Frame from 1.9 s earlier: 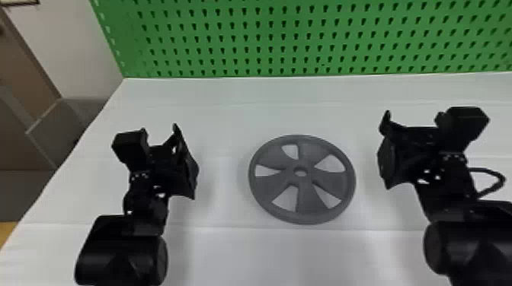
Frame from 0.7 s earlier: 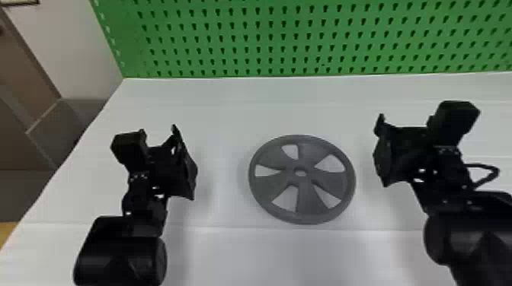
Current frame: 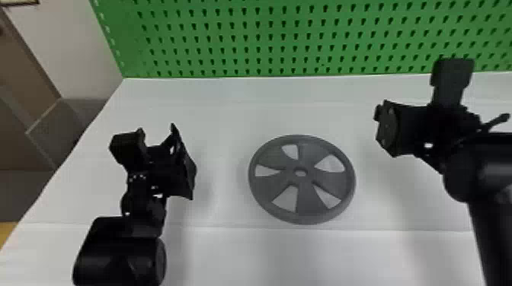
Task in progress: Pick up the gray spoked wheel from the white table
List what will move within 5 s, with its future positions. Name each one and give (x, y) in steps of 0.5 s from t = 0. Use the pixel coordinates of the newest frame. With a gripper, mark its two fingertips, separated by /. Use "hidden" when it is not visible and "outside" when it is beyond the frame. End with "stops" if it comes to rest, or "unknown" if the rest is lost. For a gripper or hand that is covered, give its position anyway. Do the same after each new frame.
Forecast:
robot's right gripper: (381, 110)/(427, 112) (380, 113)/(427, 114) (366, 127)/(410, 129) (365, 136)/(408, 136) (367, 144)/(409, 144) (368, 145)/(410, 145) (371, 150)/(413, 150) (368, 154)/(411, 153) (369, 170)/(411, 168) (370, 165)/(415, 166) (360, 166)/(406, 171)

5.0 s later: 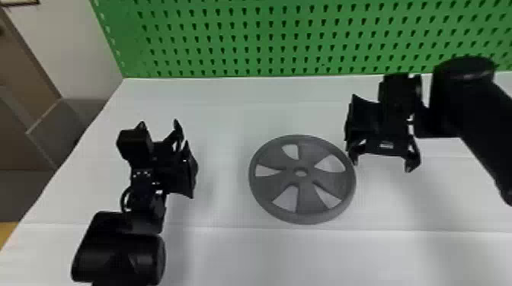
robot's left gripper: (150, 125)/(179, 123) (149, 125)/(177, 124) (144, 123)/(173, 122) (139, 123)/(169, 122) (134, 122)/(164, 121) (135, 122)/(165, 120) (137, 121)/(167, 120) (140, 122)/(170, 121) (150, 123)/(179, 122) stops
robot's right gripper: (360, 166)/(406, 171) (347, 173)/(392, 182) (338, 169)/(382, 181) (330, 166)/(370, 186) (328, 164)/(365, 188) (338, 175)/(373, 203) (336, 183)/(371, 212) (331, 195)/(367, 224) (335, 205)/(371, 234) (333, 204)/(369, 231) (334, 204)/(369, 230)

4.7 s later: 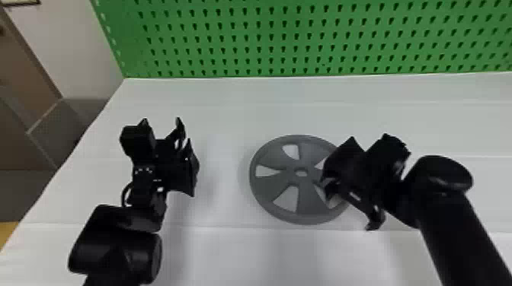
gray spoked wheel: (302, 178) (302, 178) (302, 178) (302, 179) (302, 181) (302, 183) (301, 185) (305, 173) (314, 139) (323, 116) (325, 101)
robot's right gripper: (333, 203)/(368, 230) (332, 205)/(367, 231) (329, 205)/(365, 230) (334, 213)/(354, 228) (338, 216)/(348, 222) (344, 221)/(349, 225) (346, 218)/(350, 222) (352, 203)/(357, 205) (367, 160)/(372, 162) (374, 132)/(379, 134) (379, 115)/(384, 117)

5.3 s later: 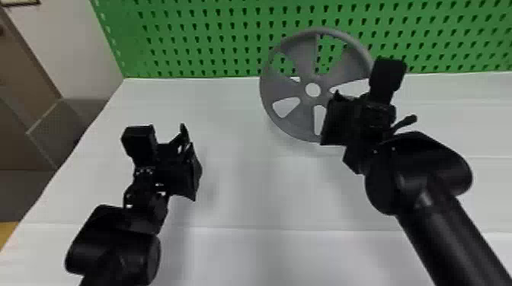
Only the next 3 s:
gray spoked wheel: (318, 85) (323, 65) (323, 83) (323, 91) (319, 96) stops
robot's left gripper: (159, 129)/(186, 128) (161, 128)/(188, 127) (160, 128)/(187, 127) (163, 124)/(189, 124) (159, 113)/(186, 112) (149, 112)/(176, 111) (139, 115)/(167, 113)
robot's right gripper: (373, 97)/(379, 98) (380, 75)/(386, 76) (380, 87)/(385, 87) (381, 92)/(386, 92) (373, 95)/(379, 95) stops

